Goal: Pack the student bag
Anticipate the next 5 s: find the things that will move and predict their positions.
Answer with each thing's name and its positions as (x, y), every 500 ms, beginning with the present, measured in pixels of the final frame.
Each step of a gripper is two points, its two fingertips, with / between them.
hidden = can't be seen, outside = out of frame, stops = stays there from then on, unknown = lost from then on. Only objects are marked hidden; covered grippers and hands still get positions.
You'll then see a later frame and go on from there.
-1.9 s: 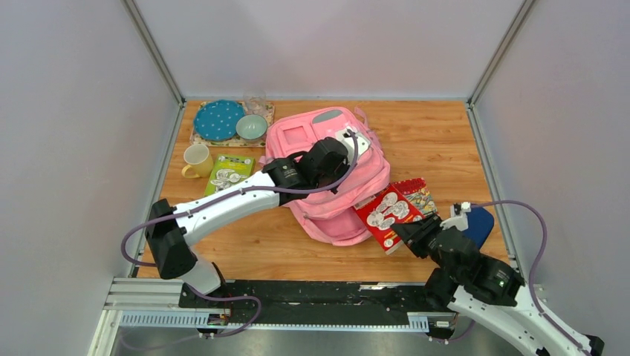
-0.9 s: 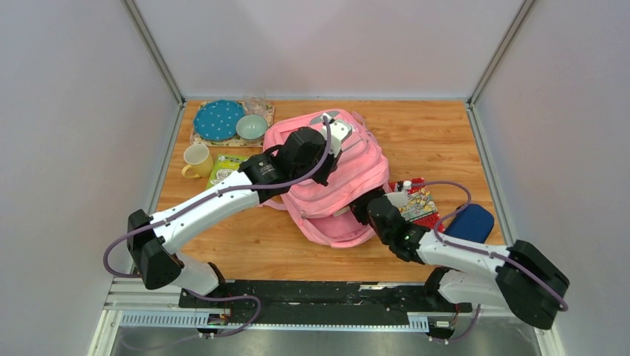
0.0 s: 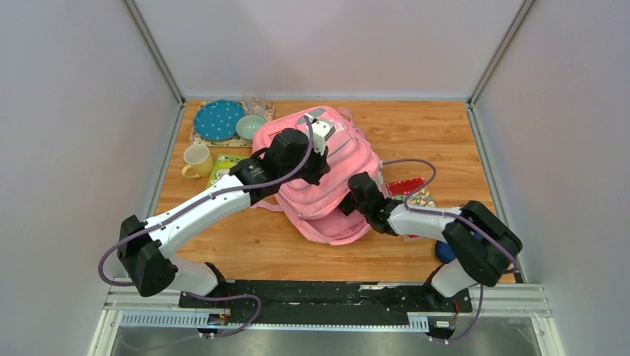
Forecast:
robot's left gripper: (328, 167)/(328, 167) (331, 172)/(331, 172) (324, 185)/(324, 185) (333, 185)/(345, 196) (382, 186)/(395, 194) (391, 194)/(406, 198) (390, 200)/(405, 202) (397, 203)/(408, 203) (398, 203)/(409, 204) (397, 204)/(409, 204) (397, 199)/(404, 199)
robot's right gripper: (319, 177)/(332, 195) (352, 198)/(369, 214) (382, 206)/(403, 220) (408, 191)/(432, 208) (421, 184)/(440, 205) (422, 182)/(441, 202) (418, 186)/(437, 204) (414, 190)/(427, 204) (423, 179)/(441, 195) (421, 186)/(436, 200) (421, 187)/(431, 197)

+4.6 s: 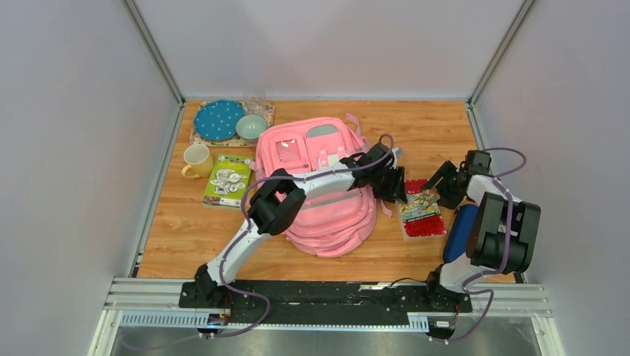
red book with colourful illustration: (421, 209) (417, 206) (414, 205) (417, 188) (393, 179) (366, 180) (367, 185) (367, 189) (367, 192) (364, 193) (356, 191)
robot's left gripper: (397, 202)/(408, 203) (399, 198)/(406, 198) (406, 198)/(406, 198) (414, 183)/(414, 183) (382, 168)/(382, 168) (355, 177)/(355, 177) (355, 186)/(355, 186) (352, 181)/(355, 185) (330, 176)/(344, 184) (341, 177)/(347, 185) (349, 184)/(348, 188)
robot's right gripper: (422, 186)/(435, 199) (421, 187)/(430, 197) (418, 186)/(430, 199) (440, 169)/(456, 187) (426, 164)/(442, 175) (397, 178)/(411, 177) (376, 188)/(390, 185) (377, 189)/(379, 188) (374, 195)/(375, 194) stops

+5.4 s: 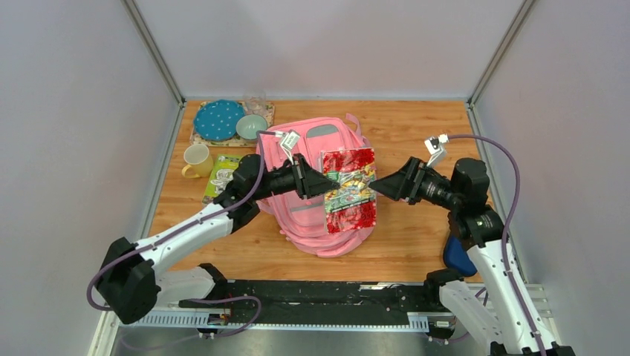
red book with colourful illustration: (349, 190) (320, 193) (325, 183) (328, 180) (350, 179) (397, 185) (411, 196) (411, 196) (412, 198) (406, 206) (395, 219)
robot's left gripper: (337, 182)/(339, 183) (309, 189)/(311, 189) (313, 179)/(314, 178) (319, 180)/(319, 179) (323, 181)/(326, 180) (322, 199)/(337, 211) (318, 205)/(330, 226) (319, 203)/(327, 222) (324, 211)/(324, 211) (333, 194)/(333, 194) (332, 177)/(332, 177)
robot's right gripper: (370, 184)/(381, 185) (362, 208)/(373, 215) (348, 203)/(355, 212) (335, 197)/(338, 201) (344, 197)/(345, 198) (394, 201)/(396, 203) (405, 210)/(408, 212) (405, 210)/(408, 212) (406, 210)/(409, 213) (415, 222)/(418, 225) (401, 232)/(403, 235)

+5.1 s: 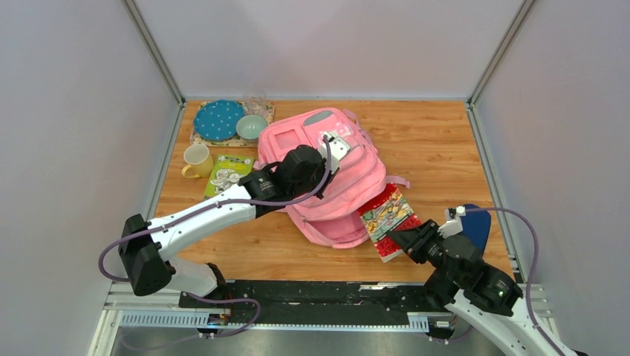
pink backpack: (323, 176) (323, 179) (324, 181) (324, 182) (324, 183) (324, 184) (324, 184) (323, 184) (324, 184) (331, 191) (332, 193)
red book with colourful illustration: (392, 222) (371, 211) (350, 200) (339, 196) (338, 198) hidden hidden hidden hidden hidden hidden
robot's right gripper: (389, 234)/(391, 236) (361, 217)/(364, 219) (350, 205)/(352, 208) (339, 206)/(342, 209) (336, 208)/(348, 222) (349, 219)/(351, 221) (326, 198)/(333, 205) (335, 203)/(346, 214) (326, 194)/(332, 199) (356, 205)/(368, 213) (379, 212)/(399, 221)

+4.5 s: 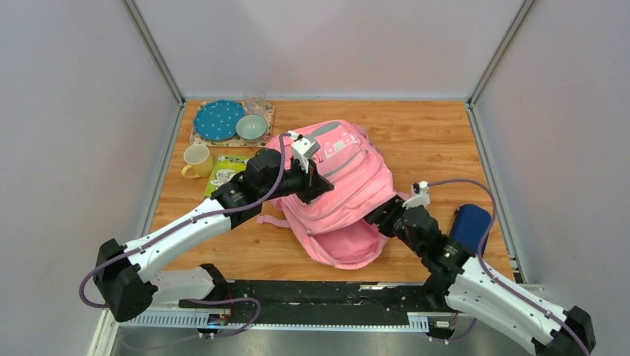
pink backpack: (332, 192) (332, 193) (331, 198) (331, 199) (344, 193) (348, 189) stops
robot's left gripper: (332, 184)/(332, 184) (332, 186)/(332, 186) (311, 204)/(324, 216) (262, 199)/(286, 201) (289, 197)/(308, 196) (267, 179)/(290, 180) (212, 190)/(238, 183) (203, 194)/(230, 191) (204, 195)/(229, 193) (226, 193)/(241, 191) (208, 196)/(230, 194)
robot's right gripper: (358, 206)/(371, 214) (380, 212)/(399, 221) (406, 216)/(423, 227) (392, 218)/(410, 228) (377, 216)/(394, 225) (363, 208)/(380, 215) (342, 215)/(359, 219) (342, 215)/(359, 218) (341, 216)/(358, 219) stops

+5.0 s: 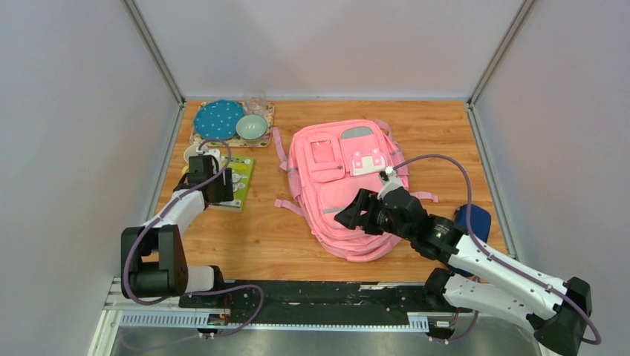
green book: (229, 183) (229, 183) (235, 182) (244, 183) (251, 184) (251, 185) (251, 185) (253, 185) (254, 183) (257, 182) (262, 153)
robot's left gripper: (208, 197)/(229, 195) (198, 193)/(221, 192) (214, 196)/(233, 196) (237, 209)/(248, 209) (237, 208)/(250, 205) (235, 209)/(251, 202) (232, 202)/(248, 194) (241, 204)/(252, 197) (244, 196)/(250, 192) (247, 194)/(247, 194) (245, 163)/(245, 163)
robot's right gripper: (336, 217)/(353, 220) (335, 218)/(352, 221) (333, 219)/(351, 222) (330, 219)/(348, 222) (285, 198)/(305, 198) (254, 184)/(274, 184) (260, 176)/(279, 177) (258, 183)/(276, 184) (260, 183)/(276, 185) (261, 186)/(278, 187) (285, 180)/(301, 181)

